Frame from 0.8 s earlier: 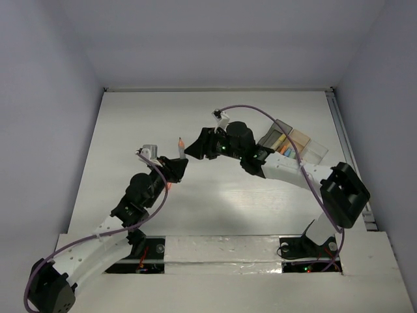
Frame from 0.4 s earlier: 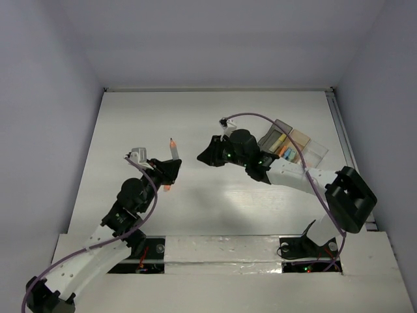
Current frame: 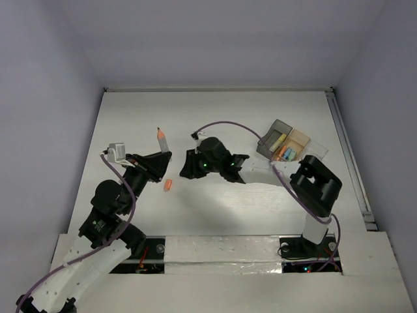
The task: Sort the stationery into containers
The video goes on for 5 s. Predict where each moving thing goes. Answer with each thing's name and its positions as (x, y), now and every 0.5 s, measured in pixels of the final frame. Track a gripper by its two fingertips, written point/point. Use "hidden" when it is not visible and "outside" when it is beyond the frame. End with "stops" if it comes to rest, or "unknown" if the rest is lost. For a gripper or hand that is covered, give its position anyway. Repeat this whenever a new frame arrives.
grey highlighter with orange tip: (163, 143) (157, 143) (152, 144) (150, 144) (150, 144) (174, 152) (185, 158) stops
orange highlighter cap: (167, 185) hidden (167, 185) hidden hidden hidden hidden (186, 131) (183, 136) (181, 138) (180, 139)
robot's left gripper: (168, 151)/(170, 151) (160, 152)/(162, 152) (157, 153)/(159, 153) (154, 153)/(157, 153) (155, 153)/(158, 153) (176, 161)/(178, 161) (187, 166)/(189, 166) stops
robot's right gripper: (180, 174)/(185, 173) (164, 189)/(173, 185) (159, 184)/(167, 180) (163, 183)/(169, 180) (172, 180)/(177, 177) (204, 138)/(210, 137) (196, 127)/(201, 126) (182, 125)/(187, 125) (177, 132)/(182, 132) stops

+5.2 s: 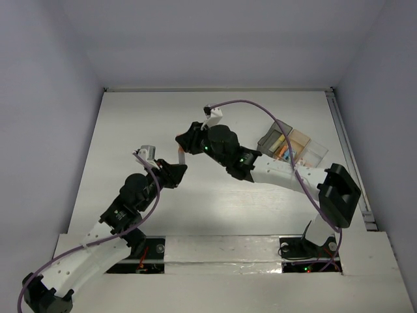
grey highlighter with orange tip: (182, 156) (181, 155) (181, 154) (181, 156) (181, 160) (183, 163) (205, 158) (256, 142) (273, 140) stops
orange highlighter cap: (180, 140) (179, 140) (180, 141) (180, 143) (182, 148) (185, 152) (207, 144) hidden hidden hidden hidden
robot's left gripper: (183, 165)/(185, 165) (182, 163)/(184, 163) (182, 162)/(184, 162) (181, 163)/(183, 164) (180, 167)/(183, 168) (179, 175)/(182, 175) (168, 152)/(181, 155) (148, 154)/(166, 158) stops
robot's right gripper: (177, 136)/(182, 136) (175, 137)/(180, 136) (176, 140)/(181, 140) (176, 142)/(180, 142) (179, 148)/(182, 148) (180, 158)/(184, 157) (203, 145)/(206, 145) (264, 119)/(268, 121) (281, 121)/(285, 123) (274, 120)/(290, 128) (289, 106)/(306, 112)

